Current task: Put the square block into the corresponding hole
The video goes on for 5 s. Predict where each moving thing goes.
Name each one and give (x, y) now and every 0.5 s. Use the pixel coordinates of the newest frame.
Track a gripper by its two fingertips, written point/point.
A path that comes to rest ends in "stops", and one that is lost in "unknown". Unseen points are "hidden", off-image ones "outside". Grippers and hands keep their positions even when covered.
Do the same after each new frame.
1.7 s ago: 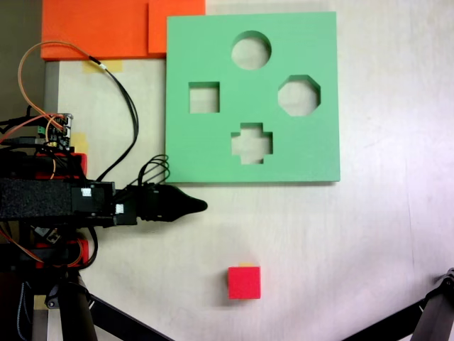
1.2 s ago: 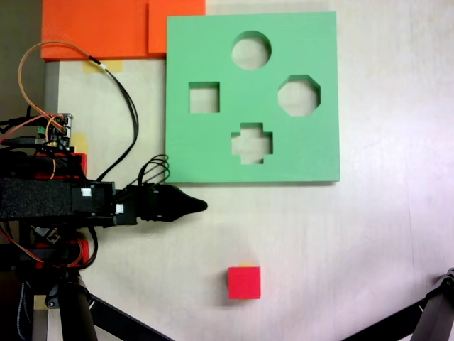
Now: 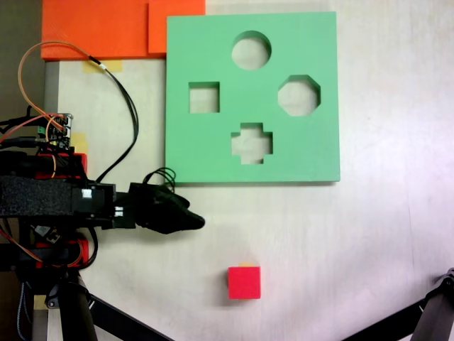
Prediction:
red square block: (244, 283) (244, 283) (244, 283) (244, 283) (244, 283) (244, 283) hidden hidden hidden hidden (238, 268)
gripper: (202, 216)/(172, 208) (174, 236)/(146, 212) (176, 264)/(144, 223) (176, 259)/(147, 223) (213, 288)/(172, 234) (232, 304)/(186, 239) (259, 304)/(211, 244) (260, 301)/(214, 245) (255, 295)/(216, 247) (240, 280)/(216, 250) (234, 274)/(212, 247)

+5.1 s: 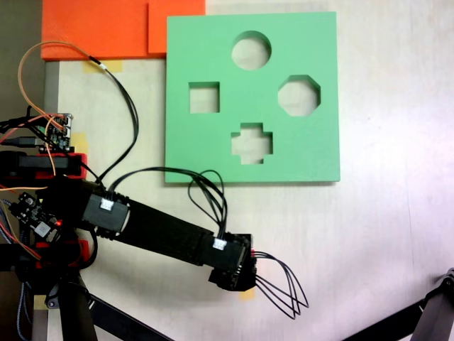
gripper: (233, 273)/(210, 245) (213, 264)/(189, 234) (221, 300)/(187, 246) (235, 287)/(199, 237) (275, 282)/(227, 237) (268, 276)/(218, 238) (245, 265)/(200, 234) (243, 277)/(198, 242) (250, 279)/(205, 245) (219, 267)/(195, 245) (212, 268)/(189, 242)

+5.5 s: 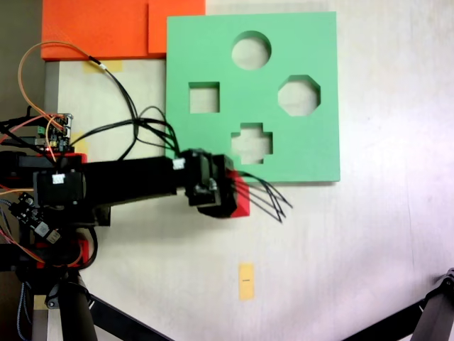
red square block: (231, 193) (221, 161) (211, 128) (201, 95) stops
gripper: (223, 211)/(193, 191) (203, 136)/(168, 127) (203, 129)/(169, 121) (211, 116)/(176, 110) (215, 109)/(181, 104) (217, 110)/(183, 104) (252, 98)/(174, 89) (192, 186)/(149, 168) (227, 238)/(194, 223) (202, 214)/(172, 211) (202, 214)/(172, 211)

